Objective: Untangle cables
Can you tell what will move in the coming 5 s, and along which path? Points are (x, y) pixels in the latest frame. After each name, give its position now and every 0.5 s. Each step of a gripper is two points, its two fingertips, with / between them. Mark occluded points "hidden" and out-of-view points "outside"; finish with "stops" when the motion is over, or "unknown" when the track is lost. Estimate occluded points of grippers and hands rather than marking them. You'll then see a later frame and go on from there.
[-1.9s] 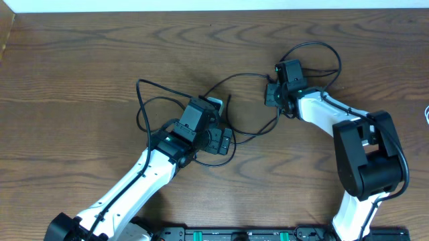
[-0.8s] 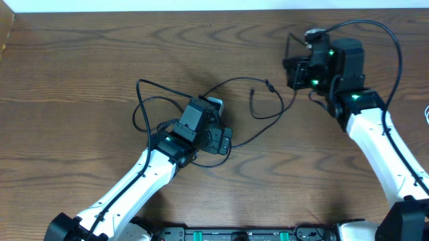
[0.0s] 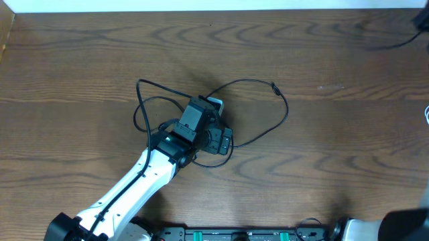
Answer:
short black cable: (410, 39) (406, 44) (404, 41) stops
robot's right gripper: outside outside outside (394, 54)/(425, 64) (420, 37)/outside (415, 43)/outside (349, 67)/(377, 80) (306, 95)/(330, 105) (289, 99)/(312, 107) (297, 120)/(321, 127) (301, 126)/(325, 135)

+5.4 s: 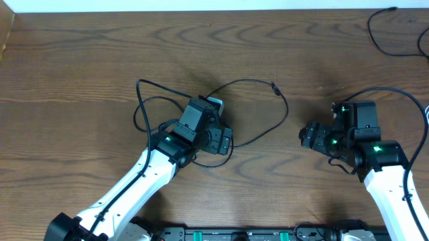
robot's left gripper: (202, 126)/(230, 135) (204, 124)/(232, 133) (200, 131)/(228, 139) (193, 124)/(224, 128) (185, 128)/(215, 121) (165, 140)/(192, 125) (169, 145)/(194, 131) (172, 145)/(196, 129) (184, 144)/(206, 127) (191, 140)/(213, 124) (183, 135)/(205, 119)
robot's right gripper: (301, 132)/(324, 142) (301, 132)/(324, 142) (298, 129)/(322, 138) (297, 128)/(321, 138) (295, 127)/(323, 139) (295, 127)/(323, 140) (295, 129)/(323, 141) stops

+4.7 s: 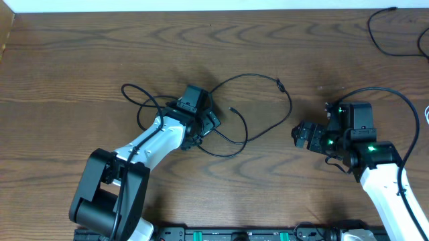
long black cable: (213, 117) (213, 117) (214, 116) (214, 115) (214, 115) (213, 116) (212, 116) (217, 110) (231, 96) (252, 107) (264, 114)
robot's left gripper: (191, 138)/(213, 121) (183, 135)/(203, 119) (184, 132)/(202, 118) (187, 132)/(204, 119) (189, 135)/(207, 125) (189, 137)/(207, 130) (195, 135)/(198, 134) (194, 135)/(196, 135) (208, 73)/(210, 72) (245, 53)/(246, 53) (225, 97)/(250, 96)
robot's right gripper: (293, 131)/(322, 140) (292, 130)/(321, 139) (292, 130)/(321, 139) (292, 130)/(321, 139) (292, 132)/(321, 140) (292, 132)/(321, 140) (292, 133)/(321, 141) (292, 133)/(321, 141) (292, 135)/(321, 142) (292, 135)/(321, 142) (293, 141)/(322, 149)

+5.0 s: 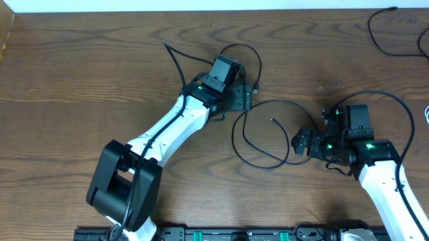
long black cable: (264, 114) (264, 114) (264, 114) (264, 111) (265, 106) (276, 96) (298, 68) (320, 56) (338, 59) (345, 64) (335, 59)
robot's left gripper: (225, 97)/(250, 96) (177, 101)/(206, 95) (119, 112)/(149, 96) (107, 130)/(139, 111) (102, 139)/(135, 120) (107, 164)/(137, 143) stops
robot's right gripper: (293, 141)/(322, 149) (272, 134)/(300, 137) (243, 124)/(266, 127) (237, 110)/(254, 115) (239, 112)/(239, 112) (261, 98)/(261, 98) (309, 30)/(309, 30) outside (338, 48)/(349, 49) (324, 58)/(350, 64) (325, 52)/(325, 52)

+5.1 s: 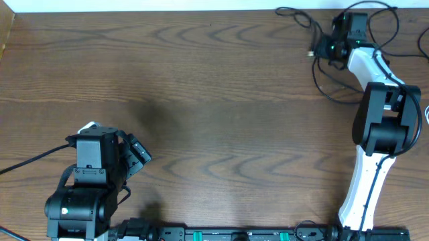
long black cable: (333, 58) (327, 38) (326, 41) (332, 49) (332, 50) (332, 50) (321, 39) (301, 23) (296, 20) (298, 25) (300, 29)
robot's right gripper: (321, 46)/(321, 46) outside (343, 16)/(349, 17) (327, 51)/(357, 59) (355, 72)/(383, 87) (360, 76)/(380, 91) (354, 71)/(354, 71) (343, 2)/(343, 2) (345, 9)/(345, 9) (333, 37)/(358, 40) (318, 6)/(322, 6)

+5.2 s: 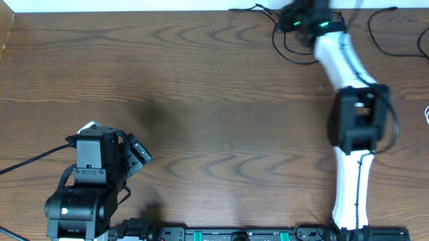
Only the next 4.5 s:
robot's right gripper: (281, 12)/(281, 12) (253, 26)/(253, 26) (296, 30)/(296, 30) (302, 27)/(302, 27) outside outside (414, 3)/(420, 3) outside outside outside

